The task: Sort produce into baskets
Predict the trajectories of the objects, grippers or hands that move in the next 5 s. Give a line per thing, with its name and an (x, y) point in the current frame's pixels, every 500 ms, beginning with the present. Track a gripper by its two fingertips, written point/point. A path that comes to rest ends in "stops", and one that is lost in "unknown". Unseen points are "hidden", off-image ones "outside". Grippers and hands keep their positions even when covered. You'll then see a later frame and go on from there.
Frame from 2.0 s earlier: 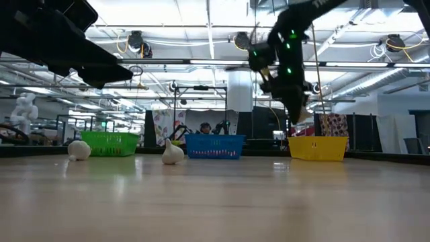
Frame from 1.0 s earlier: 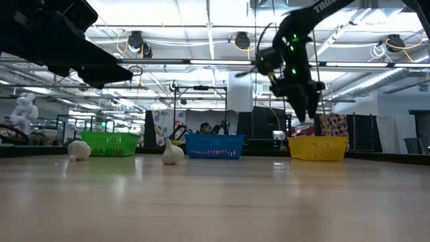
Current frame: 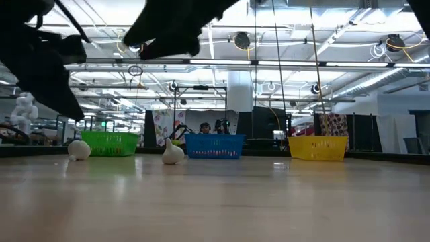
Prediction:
round white garlic bulb: (79, 151) (79, 151) (79, 151) (83, 145) (90, 137) (96, 128) (85, 76) (77, 34) (80, 34) (84, 34) (146, 61)
robot's left gripper: (83, 120)/(84, 117) (84, 126)/(88, 127) (82, 140)/(85, 142) (81, 156)/(83, 161) (81, 161)/(83, 164) (105, 143)/(100, 141) (100, 91)/(81, 83) (98, 46)/(74, 31) (102, 36)/(77, 19) (125, 45)/(97, 22) (123, 74)/(102, 61)
robot's right gripper: (127, 45)/(142, 58) (122, 95)/(137, 101) (118, 89)/(133, 97) (120, 90)/(134, 98) (120, 90)/(134, 98) (113, 85)/(125, 93) (75, 42)/(81, 36) (75, 40)/(80, 29) (79, 38)/(81, 23) (84, 43)/(87, 36) (150, 102)/(147, 95)

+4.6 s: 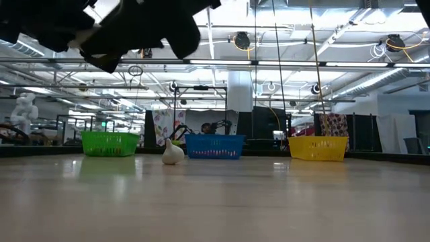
round white garlic bulb: (85, 34) (161, 68) (238, 103) (283, 118) (298, 119) hidden hidden hidden hidden hidden hidden
robot's left gripper: (128, 48)/(95, 23) (121, 83)/(107, 74) (117, 91)/(105, 84) (111, 97)/(99, 89) (101, 110)/(91, 103) (101, 109)/(91, 102) (102, 109)/(91, 103) (92, 102)/(68, 84) outside outside outside
robot's right gripper: (87, 46)/(89, 40) (168, 113)/(165, 107) (244, 117)/(244, 115) (286, 122)/(288, 119) (299, 123)/(303, 120) (301, 123)/(309, 118) (287, 125)/(296, 121) (238, 115)/(247, 114) (79, 16)/(90, 23) (13, 88)/(31, 82) (1, 96)/(18, 91)

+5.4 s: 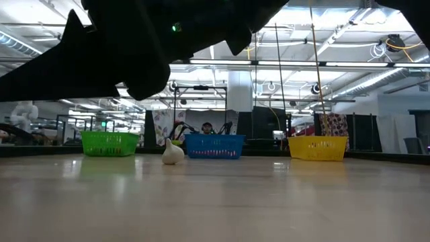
large white garlic bulb: hidden hidden hidden hidden hidden (2, 174) (5, 159) (5, 159) (2, 152) (2, 151) (62, 105)
robot's right gripper: outside/(13, 88) outside/(13, 89) outside/(14, 91) outside/(14, 90) outside/(14, 90) outside/(12, 90) outside/(15, 95) (25, 142)/(39, 136) (1, 182)/(25, 170) (19, 181)/(20, 181) (105, 137)/(105, 137)

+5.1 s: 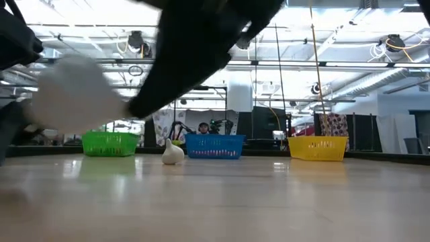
large white garlic bulb: (74, 95) (210, 24) (268, 26) (277, 40) (286, 54) (300, 68) (306, 103) (306, 124) hidden hidden hidden
robot's left gripper: outside (83, 134)/(18, 120) (102, 134)/(55, 123) (117, 100)/(72, 77) (144, 44)/(120, 22) (132, 58)/(110, 41) (131, 43)/(114, 23) (132, 36)/(114, 17) (131, 37)/(113, 17) (131, 38)/(113, 17) (127, 51)/(107, 33)
robot's right gripper: (133, 119)/(133, 120) (235, 36)/(235, 36) (285, 39)/(285, 39) (296, 48)/(296, 48) (302, 71)/(302, 71) (313, 74)/(313, 74) (325, 118)/(325, 118) (316, 132)/(316, 132) (312, 131)/(319, 132) (289, 110)/(294, 113) (252, 60)/(255, 67)

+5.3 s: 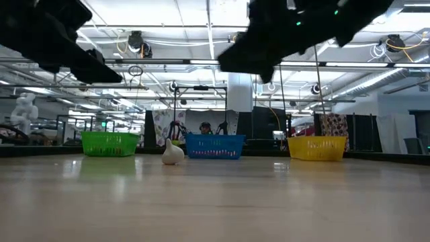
pointed white garlic bulb: (173, 154) (173, 154) (173, 154) (186, 142) (209, 123) (232, 104) (260, 99) (291, 103) (317, 106) (319, 109) (325, 126)
robot's left gripper: (122, 78)/(103, 66) (124, 90)/(107, 81) stops
robot's right gripper: (218, 62)/(219, 68) (150, 102)/(155, 105) (155, 128)/(161, 127) (155, 144)/(162, 142) (162, 144)/(162, 144) (194, 99)/(195, 99) (260, 90)/(260, 90) (292, 88)/(292, 88) (307, 102)/(307, 102) (310, 104)/(310, 104) (318, 123)/(318, 123)

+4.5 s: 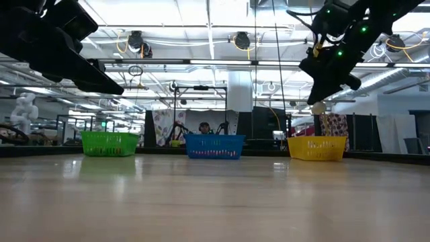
pointed white garlic bulb: (318, 108) (325, 125) hidden hidden hidden hidden hidden hidden hidden hidden hidden
robot's left gripper: (123, 92)/(107, 82) (123, 92)/(107, 82) (124, 91)/(107, 82) (124, 91)/(107, 82) (124, 91)/(108, 81) (123, 92)/(108, 80) (130, 81)/(113, 73) (130, 76)/(108, 65) (126, 80)/(101, 68) (124, 84)/(100, 72) (124, 85)/(99, 72)
robot's right gripper: (309, 104)/(309, 104) (316, 122)/(316, 122) (315, 125)/(321, 126) (280, 84)/(284, 93) outside outside outside outside outside outside outside

